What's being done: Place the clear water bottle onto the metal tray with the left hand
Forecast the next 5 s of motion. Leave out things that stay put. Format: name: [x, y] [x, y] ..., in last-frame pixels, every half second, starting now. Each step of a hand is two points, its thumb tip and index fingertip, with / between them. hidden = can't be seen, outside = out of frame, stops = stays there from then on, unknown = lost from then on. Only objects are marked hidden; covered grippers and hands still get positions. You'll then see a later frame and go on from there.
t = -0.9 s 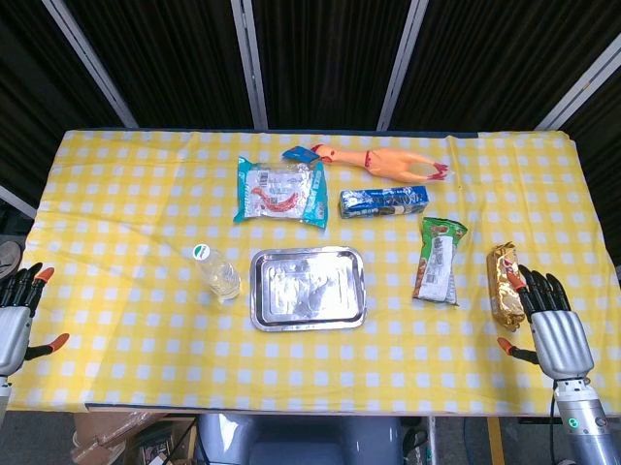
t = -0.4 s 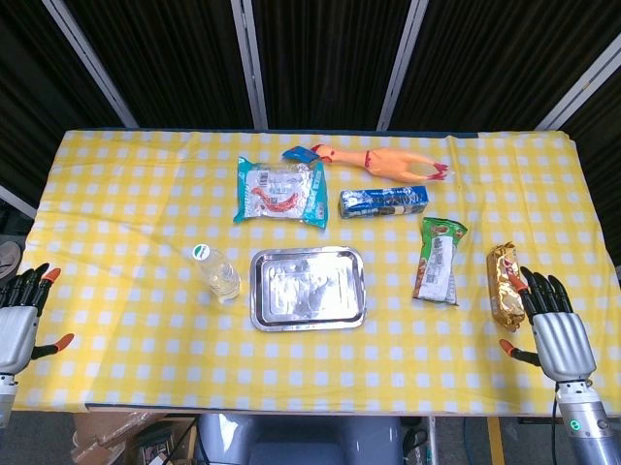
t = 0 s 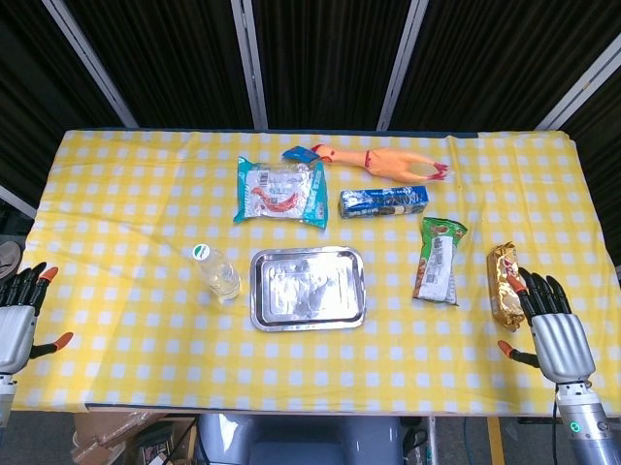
clear water bottle: [218, 273] [218, 273] [218, 273] [218, 273] [225, 275] [226, 275] [251, 271] [286, 269] [270, 269] [267, 270] [278, 270]
left hand: [72, 333]/[57, 267] [96, 322]/[76, 256] [186, 301]/[165, 234] [217, 300]/[200, 238] [236, 294]/[223, 249] [238, 289]/[230, 256] [264, 289]/[261, 258] [301, 289]/[298, 256] [286, 288]/[281, 256] [282, 290]/[278, 257] [293, 290]/[290, 254]

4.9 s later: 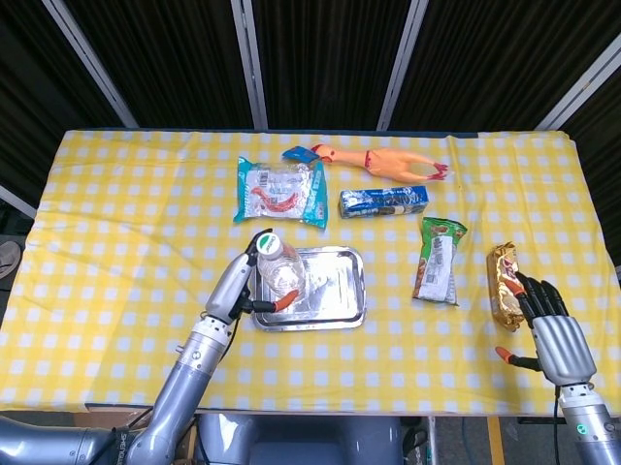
clear water bottle: [282, 270] [259, 266] [268, 269] [255, 269] [230, 269] [254, 274] [196, 263] [282, 268] [294, 269] [302, 273] [301, 282]
left hand: [298, 291]/[295, 255] [275, 288]/[270, 253] [283, 289]/[279, 255] [271, 289]/[268, 255] [246, 289]/[244, 256] [269, 296]/[267, 262] [213, 282]/[208, 250] [296, 285]/[290, 251] [306, 285]/[299, 254] [314, 290]/[306, 254] [310, 310]/[305, 246]

